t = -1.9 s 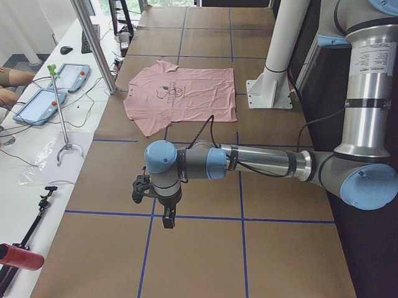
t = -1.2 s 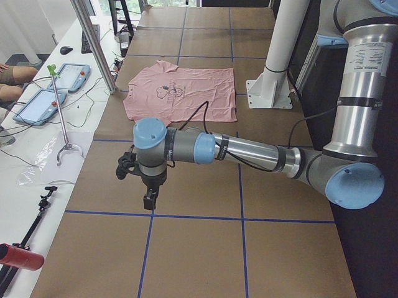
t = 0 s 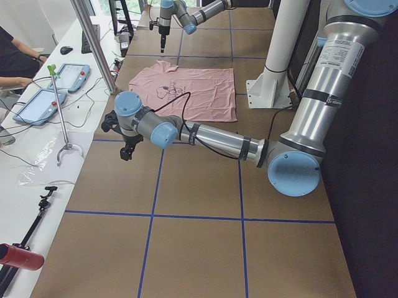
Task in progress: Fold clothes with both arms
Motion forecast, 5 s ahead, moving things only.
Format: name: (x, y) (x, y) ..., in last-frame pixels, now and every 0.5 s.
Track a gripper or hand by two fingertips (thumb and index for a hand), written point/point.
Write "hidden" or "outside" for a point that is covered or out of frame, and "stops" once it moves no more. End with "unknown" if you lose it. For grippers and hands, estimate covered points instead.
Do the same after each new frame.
human hand on the left: (32, 80)/(34, 83) (33, 78)/(35, 81) (34, 78)/(35, 81) (27, 82)/(30, 85) (19, 87)/(23, 90) (19, 88)/(24, 90) (25, 85)/(29, 85) (29, 81)/(33, 82) (32, 79)/(35, 81) (35, 76)/(37, 80) (35, 77)/(37, 80)
human hand on the right: (45, 61)/(49, 62) (50, 55)/(53, 56) (48, 57)/(50, 58) (40, 62)/(45, 64) (32, 69)/(38, 71) (32, 70)/(38, 72) (37, 68)/(41, 70) (40, 66)/(44, 67) (42, 64)/(45, 65) stops
robot's left gripper: (130, 158)/(141, 141) (129, 155)/(138, 138) (129, 154)/(138, 137) (128, 154)/(138, 137) (128, 154)/(138, 137) (128, 155)/(138, 138) (128, 155)/(138, 138) (129, 156)/(138, 139) (129, 156)/(138, 140) (129, 156)/(138, 139) (133, 149)/(141, 133)
robot's right gripper: (163, 53)/(163, 48) (160, 60)/(161, 54) (159, 63)/(159, 57) (159, 64)/(160, 58) (159, 64)/(160, 61) (159, 63)/(159, 63) (158, 62)/(158, 62) (157, 65)/(157, 65) (152, 75)/(152, 75) (153, 80)/(153, 76) (154, 79)/(155, 72)

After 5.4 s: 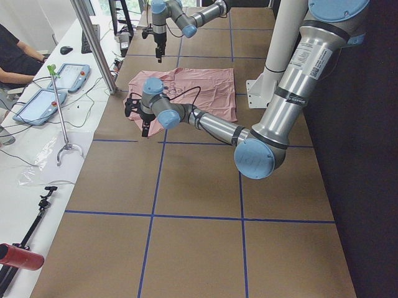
robot's left gripper: (144, 136)/(146, 122) (145, 134)/(146, 121) (147, 139)/(148, 127) (147, 140)/(148, 129) (147, 139)/(148, 131) (147, 134)/(147, 132) (147, 118)/(147, 118) (153, 98)/(153, 98) (154, 98)/(154, 94) (163, 98)/(161, 86) (183, 101)/(183, 89)
robot's right gripper: (161, 63)/(164, 56) (169, 50)/(171, 43) (172, 49)/(173, 42) (172, 49)/(173, 42) (172, 49)/(173, 42) (172, 49)/(173, 43) (172, 49)/(173, 43) (172, 49)/(173, 43) (172, 49)/(173, 43) (181, 49)/(182, 43) (206, 59)/(208, 53)

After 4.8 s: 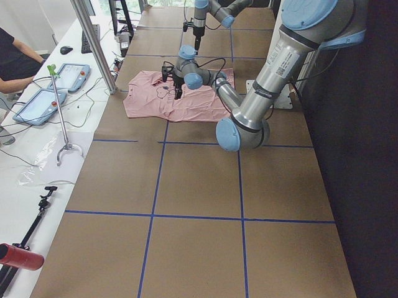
robot's left gripper: (176, 99)/(175, 87) (191, 105)/(191, 93) (193, 106)/(193, 94) (193, 106)/(193, 94) (193, 107)/(193, 94) (195, 107)/(195, 94) (209, 110)/(206, 98) (230, 117)/(224, 107) (236, 120)/(229, 111) (237, 124)/(230, 115) (237, 124)/(230, 116)
robot's right gripper: (197, 56)/(198, 49) (223, 66)/(225, 60) (229, 71)/(230, 64) (229, 72)/(231, 66) (231, 72)/(231, 69) (231, 70)/(231, 70) stops

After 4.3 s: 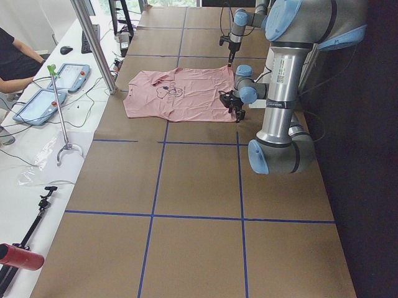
pink T-shirt: (182, 95) (182, 95) (182, 95) (182, 95) (181, 95) (181, 94) (187, 93) (194, 94) (197, 95) (192, 95) (186, 96)
robot's left gripper: (237, 122)/(230, 113) (237, 124)/(230, 116) (236, 124)/(231, 117) (236, 123)/(231, 116) (234, 120)/(232, 117) (233, 115)/(233, 115) (239, 107)/(239, 106) (257, 96)/(257, 96) (237, 95)/(237, 95) (209, 102)/(209, 102) (188, 106)/(188, 106)
robot's right gripper: (229, 67)/(229, 67) (229, 67)/(229, 67) (229, 67)/(229, 67) (229, 67)/(229, 67) (229, 67)/(229, 67) (229, 66)/(229, 66) (235, 59)/(236, 59) (247, 53)/(247, 53) (228, 53)/(228, 53) (199, 54)/(199, 54) (181, 56)/(181, 56)

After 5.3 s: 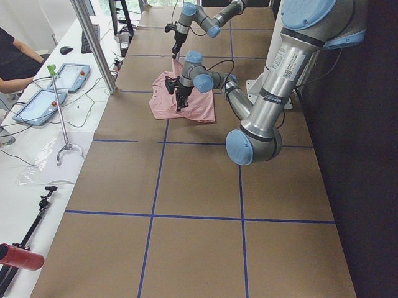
robot's left gripper: (178, 111)/(178, 111) (170, 118)/(170, 117) (165, 116)/(165, 116) (164, 115)/(164, 115) (164, 116)/(163, 115) (166, 119)/(162, 110) (168, 111)/(164, 100) (174, 106)/(169, 95) (176, 104)/(171, 93) stops
robot's right gripper: (174, 59)/(174, 59) (168, 62)/(168, 62) (164, 65)/(164, 65) (162, 65)/(162, 65) (162, 66)/(162, 65) (162, 64)/(165, 60) (183, 60)/(187, 55) (199, 72)/(201, 65) (200, 74)/(202, 68) (200, 72)/(201, 70) (201, 70)/(201, 70)

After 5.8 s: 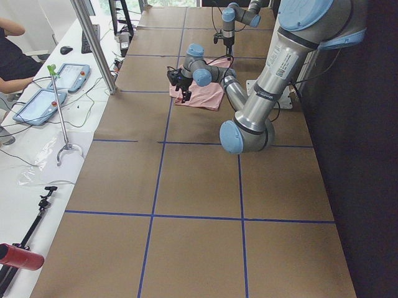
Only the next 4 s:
pink T-shirt: (199, 85) (205, 82) (206, 81) (206, 81) (206, 81) (206, 81) (204, 82) (201, 84) (198, 87)
robot's left gripper: (183, 103)/(177, 92) (189, 100)/(184, 88) (211, 100)/(204, 91) (220, 107)/(211, 99) (221, 110)/(213, 103) (219, 110)/(214, 105) (215, 106)/(214, 106) (197, 107)/(196, 107) (173, 106)/(172, 106)
robot's right gripper: (230, 61)/(230, 61) (243, 63)/(243, 60) (233, 61)/(236, 56) (229, 60)/(232, 55) (228, 60)/(231, 55) (228, 60)/(231, 55) (227, 59)/(230, 54) (223, 57)/(227, 53) (218, 56)/(222, 52)

